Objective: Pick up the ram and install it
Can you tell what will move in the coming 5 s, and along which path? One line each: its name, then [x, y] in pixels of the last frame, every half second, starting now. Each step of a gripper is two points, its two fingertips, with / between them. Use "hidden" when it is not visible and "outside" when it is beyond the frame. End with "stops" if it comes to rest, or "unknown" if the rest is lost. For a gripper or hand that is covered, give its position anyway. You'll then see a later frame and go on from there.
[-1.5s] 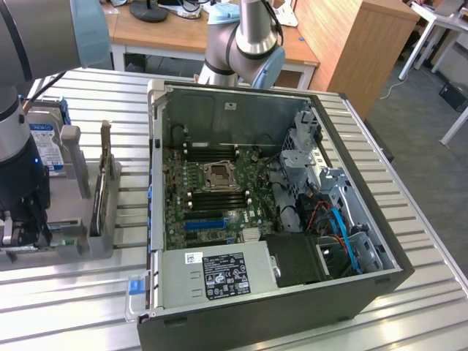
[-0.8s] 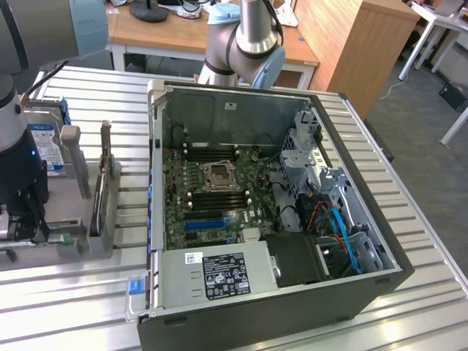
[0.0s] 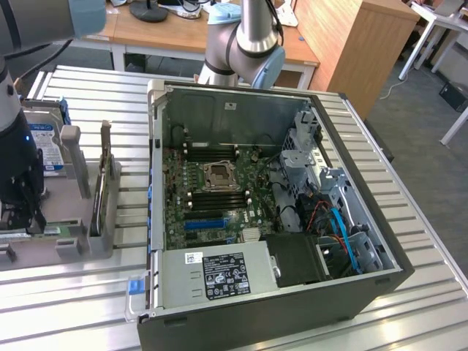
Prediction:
green RAM stick: [29, 233] [25, 226] [22, 219] [19, 211] [15, 201] [12, 191] [11, 177] [10, 163] [9, 149] [8, 137] [7, 133]
black robot gripper: [35, 233]/[37, 230] [31, 225]/[33, 222] [27, 217]/[29, 214] [23, 211]/[26, 207] [19, 201]/[21, 197] [13, 190]/[15, 186] [7, 176]/[9, 172] [3, 161]/[4, 158] [0, 149]/[1, 146] outside outside

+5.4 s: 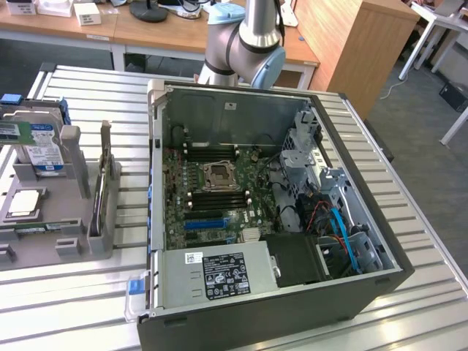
green RAM stick: [7, 132] [9, 132] [11, 132] [18, 132] [31, 132] [50, 132] [64, 133] [76, 134] [90, 134] [107, 134] [121, 135]
black robot gripper: outside outside [9, 131]/[12, 127] [22, 131]/[25, 127] [40, 131]/[43, 127] [60, 132]/[63, 128] [76, 132]/[78, 128] [91, 133]/[92, 129] [107, 133]/[108, 129] [124, 134]/[125, 129] [137, 134]/[137, 130]

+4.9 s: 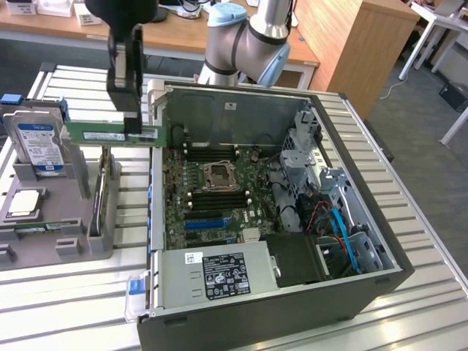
green RAM stick: [117, 135] [136, 135] [152, 135] [167, 135] [181, 136] [196, 137] [212, 137] [224, 137] [237, 138] [243, 136] [244, 133]
black robot gripper: [133, 134]/[134, 129] [151, 135]/[152, 130] [167, 135]/[168, 130] [183, 135]/[184, 131] [197, 136]/[198, 131] [212, 136]/[212, 132] [229, 136]/[228, 132] [240, 137]/[239, 132] [253, 137]/[252, 133] [259, 136]/[258, 131] [260, 133]/[259, 128]

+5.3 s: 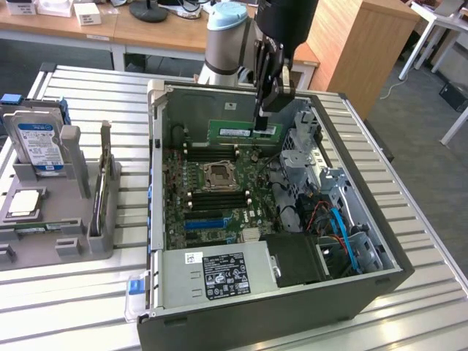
green RAM stick: [244, 132] [243, 128] [242, 125] [241, 121] [239, 118] [239, 118] [238, 121] [236, 126] [235, 132] [235, 136] [234, 138]
black robot gripper: [260, 131]/[260, 127] [258, 127]/[258, 123] [257, 124]/[256, 120] [255, 120]/[254, 116] [253, 117]/[252, 113] [252, 118]/[251, 113] [252, 121]/[251, 116] [251, 125]/[250, 121] [249, 131]/[249, 127] [248, 135]/[247, 131] [247, 137]/[246, 133]

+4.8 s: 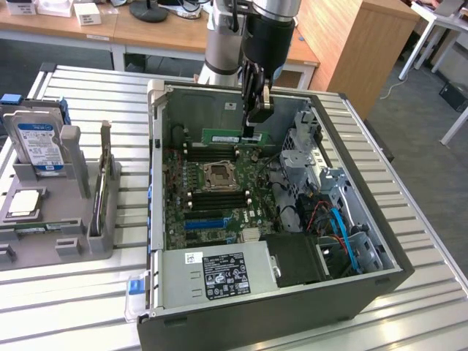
green RAM stick: [234, 138] [234, 138] [233, 141] [233, 142] [233, 142] [234, 143] [234, 144] [233, 146] [232, 150] [231, 153] [231, 154]
black robot gripper: [247, 137]/[246, 133] [247, 137]/[246, 133] [247, 140]/[246, 136] [246, 141]/[246, 137] [246, 141]/[246, 137] [247, 142]/[246, 138] [247, 143]/[246, 139] [247, 146]/[246, 141] [246, 150]/[245, 145] [245, 153]/[244, 149] [244, 154]/[243, 150]

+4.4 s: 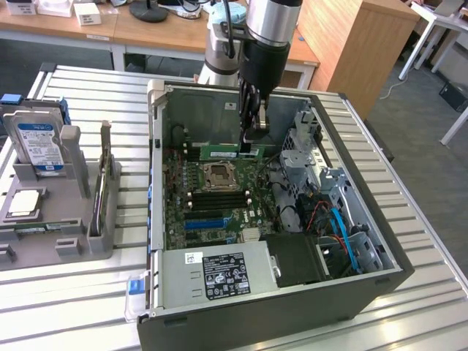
green RAM stick: [231, 153] [231, 154] [230, 155] [230, 156] [230, 157] [229, 159] [229, 160] [229, 162] [228, 163] stops
black robot gripper: [245, 153]/[244, 148] [244, 154]/[244, 149] [244, 155]/[243, 150] [243, 156]/[242, 151] [242, 157]/[242, 152] [241, 159]/[241, 154] [241, 160]/[241, 156] [241, 162]/[240, 157] [241, 163]/[240, 159] stops

